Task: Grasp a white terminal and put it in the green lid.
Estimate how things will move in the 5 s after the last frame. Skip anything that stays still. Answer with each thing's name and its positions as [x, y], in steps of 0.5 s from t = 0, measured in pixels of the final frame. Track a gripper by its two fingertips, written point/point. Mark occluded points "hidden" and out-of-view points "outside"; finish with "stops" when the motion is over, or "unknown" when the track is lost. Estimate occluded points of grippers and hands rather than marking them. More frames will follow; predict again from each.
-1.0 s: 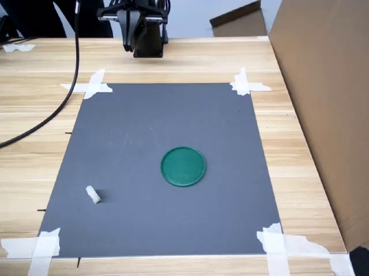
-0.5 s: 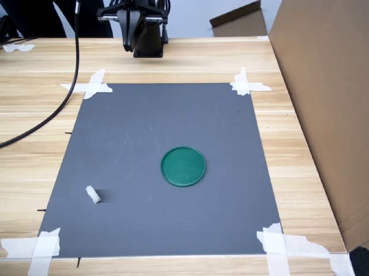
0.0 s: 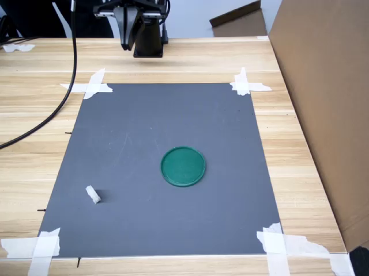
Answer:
gripper: [128, 49]/[128, 49] [115, 49]/[115, 49] [136, 55]/[118, 58] [127, 72]/[90, 79] [100, 97]/[58, 103] [88, 129]/[44, 138] [69, 146]/[21, 157] [94, 169]/[52, 182] [102, 178]/[69, 193] [107, 179]/[78, 195] [99, 186]/[89, 192]

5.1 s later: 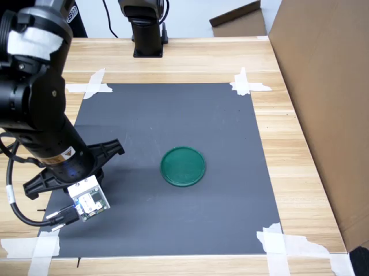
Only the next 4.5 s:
white terminal: hidden [165, 162] [182, 151] [180, 159] stops
gripper: [97, 188]/[91, 191] [141, 164]/[135, 168] [177, 138]/[173, 142] [179, 152]/[175, 156] [189, 137]/[163, 157] [171, 110]/[170, 110] [120, 46]/[119, 46] [132, 27]/[132, 27] [141, 53]/[141, 53] [141, 54]/[141, 54]

